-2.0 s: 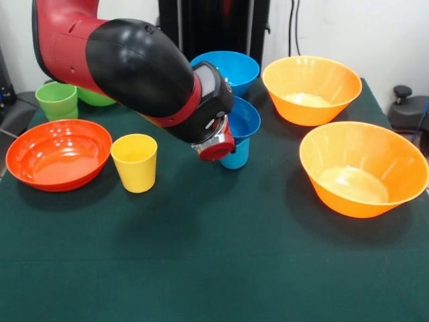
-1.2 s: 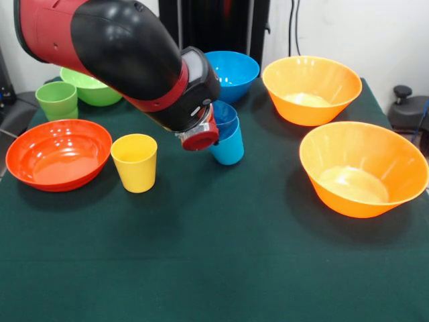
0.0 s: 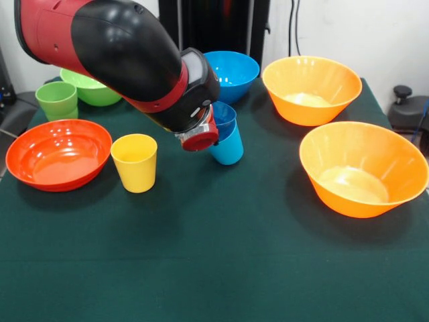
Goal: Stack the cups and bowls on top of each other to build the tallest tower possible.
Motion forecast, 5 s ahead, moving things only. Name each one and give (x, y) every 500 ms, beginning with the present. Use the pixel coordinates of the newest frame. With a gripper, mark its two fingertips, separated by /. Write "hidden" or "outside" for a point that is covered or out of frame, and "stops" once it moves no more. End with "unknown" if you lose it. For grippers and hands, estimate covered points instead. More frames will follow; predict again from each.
small dark blue bowl: (210, 121) (210, 121) (210, 121) (210, 121) (210, 122) (212, 122) (212, 122) (211, 122) (213, 121) (218, 121) (224, 121)
robot gripper: (216, 144)/(200, 130) (216, 144)/(200, 130) (216, 144)/(200, 131) (216, 144)/(201, 131) (217, 144)/(202, 131) (218, 144)/(203, 131) (219, 144)/(204, 131) (218, 144)/(203, 130) (221, 144)/(206, 130) (227, 143)/(213, 129) (234, 141)/(220, 128)

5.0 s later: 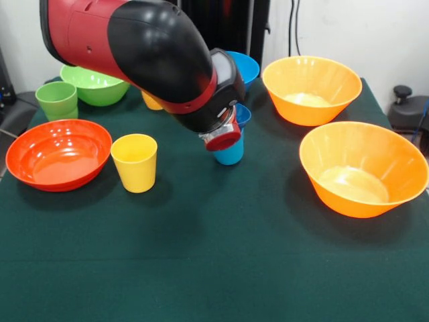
small dark blue bowl: (224, 121) (229, 121) (231, 118) (233, 116) (231, 114) (232, 113) (233, 113) stops
robot gripper: (233, 142)/(219, 128) (239, 140)/(225, 126) (241, 137)/(227, 123) (242, 133)/(228, 120) (240, 131)/(226, 118) (241, 130)/(227, 117) (243, 131)/(227, 117) (247, 141)/(221, 119) (247, 141)/(221, 119) (247, 140)/(221, 118) (249, 129)/(223, 107)

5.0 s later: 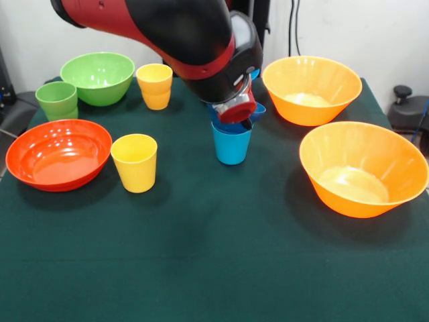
robot gripper: (249, 127)/(223, 105) (252, 111)/(226, 89) (253, 93)/(227, 72) (243, 88)/(218, 67) (233, 86)/(208, 65) (219, 86)/(192, 65) (210, 80)/(184, 60) (210, 65)/(184, 45) (206, 58)/(180, 39) (200, 57)/(176, 38) (201, 60)/(178, 41)

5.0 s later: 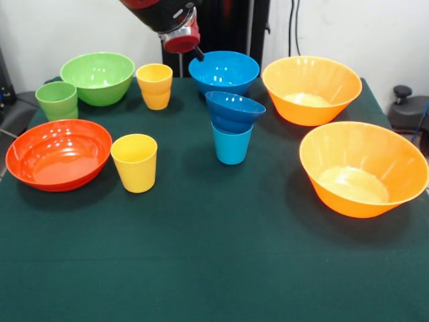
robot gripper: (201, 60)/(178, 41) (202, 63)/(180, 44) (203, 66)/(180, 47) (203, 67)/(180, 48) (200, 72)/(178, 53) (193, 83)/(175, 63) (192, 79)/(174, 58) (188, 68)/(171, 49) (189, 57)/(172, 39) (193, 57)/(176, 37) (193, 67)/(176, 45)

